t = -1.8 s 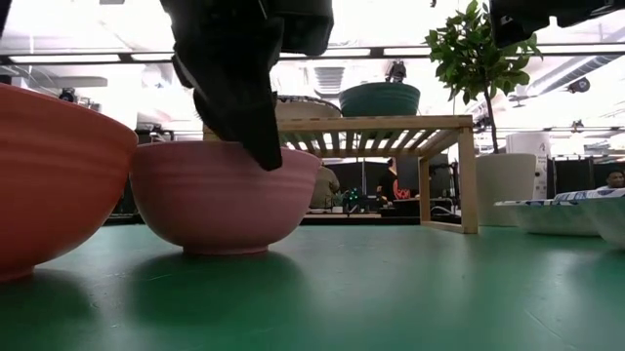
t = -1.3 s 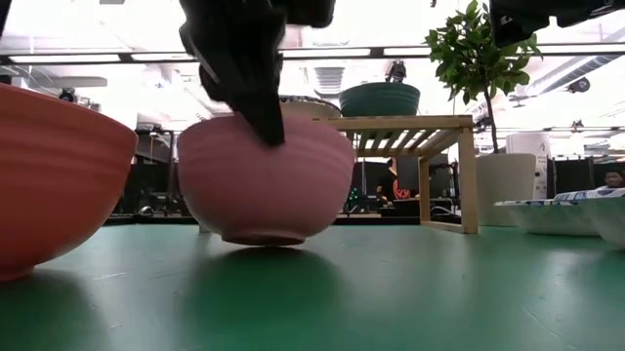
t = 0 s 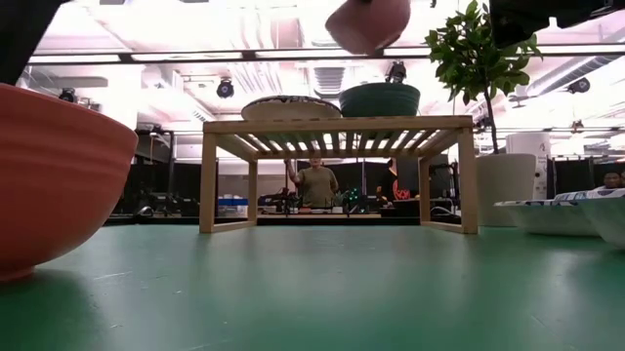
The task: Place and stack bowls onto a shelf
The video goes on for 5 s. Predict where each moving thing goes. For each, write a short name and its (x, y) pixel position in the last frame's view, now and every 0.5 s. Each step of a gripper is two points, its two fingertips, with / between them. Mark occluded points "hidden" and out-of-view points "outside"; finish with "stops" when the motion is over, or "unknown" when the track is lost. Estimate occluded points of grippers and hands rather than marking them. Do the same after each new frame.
pink bowl: (368, 21) (369, 58) (377, 77) (382, 79) (381, 82) (381, 86) stops
robot's left gripper: outside (370, 52)/(370, 52) (369, 55)/(370, 53) (386, 21)/(390, 17) (399, 58)/(402, 56) (382, 51)/(383, 50) (370, 64)/(372, 63) (362, 70)/(363, 69) (394, 34)/(396, 32) (409, 57)/(411, 56) (404, 67)/(407, 66)

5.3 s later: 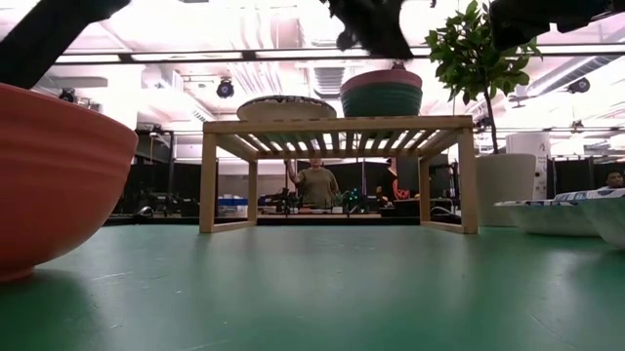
patterned white paper bowl: (559, 217) (559, 217) (559, 217) (559, 217) (559, 217) (559, 217) (559, 217) (550, 189) (461, 82) (327, 3) (298, 27)
robot's left gripper: (406, 50)/(409, 49) outside outside (244, 1)/outside (245, 11)/(244, 7) (246, 17)/(245, 14) (247, 17)/(246, 14) (247, 12)/(246, 8) outside outside outside
robot's right gripper: outside (488, 11)/(488, 11) (469, 38)/(469, 38) (545, 98)/(545, 99) (537, 125)/(538, 126) (543, 179)/(552, 177) (537, 214)/(544, 209) (547, 188)/(547, 188) outside outside (287, 15)/(287, 15)

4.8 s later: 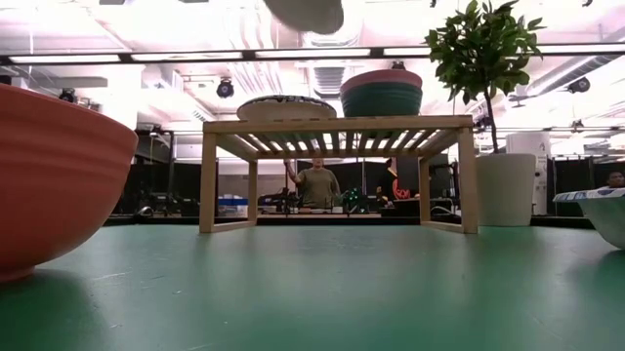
patterned white paper bowl: (304, 7) (289, 56) (281, 84) (285, 85) (286, 88) (287, 105) stops
robot's right gripper: outside (278, 54)/(278, 54) (279, 70)/(281, 68) (282, 37)/(286, 37) (275, 55)/(275, 55) (275, 51)/(275, 51) outside outside outside outside outside

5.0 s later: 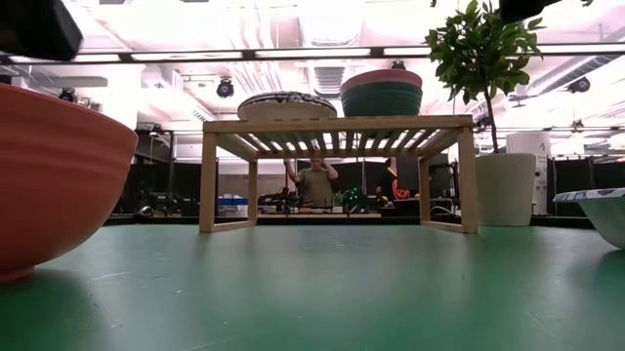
coral red bowl: (5, 180) (2, 174) (270, 2) (324, 14) (366, 26) (363, 37) (359, 48) (370, 59) (381, 71) (385, 75) (385, 75)
robot's left gripper: outside outside outside outside (363, 17)/(363, 17) (367, 22)/(367, 22) (364, 25)/(365, 24) (363, 25)/(367, 24) (336, 14)/(339, 6) outside outside

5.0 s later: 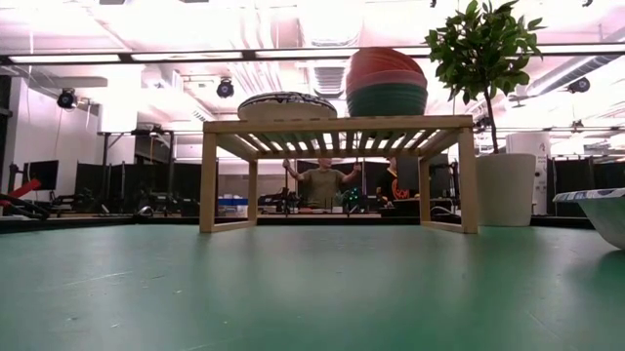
robot's left gripper: outside outside outside outside outside outside outside outside outside outside (26, 117)/(28, 100)
robot's right gripper: outside outside (340, 45)/(340, 45) (346, 54)/(346, 54) (339, 74)/(339, 74) (344, 65)/(344, 65) (355, 88)/(355, 88) (356, 72)/(356, 72) (367, 70)/(367, 70) (391, 20)/(391, 20) (441, 3)/(441, 3)

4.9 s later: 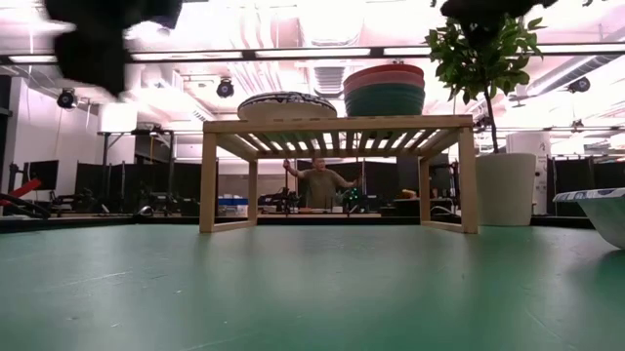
blue bowl: hidden hidden hidden (5, 183) hidden (373, 27) (370, 41) (385, 71) (385, 78) stops
robot's left gripper: (130, 107)/(133, 87) outside outside outside outside outside (375, 24)/(375, 24) (375, 22)/(379, 21) (367, 42)/(372, 42) (365, 46)/(369, 45) outside
robot's right gripper: (437, 2)/(437, 2) (442, 2)/(442, 2) (446, 6)/(446, 6) outside outside outside outside outside outside outside (497, 0)/(496, 0)

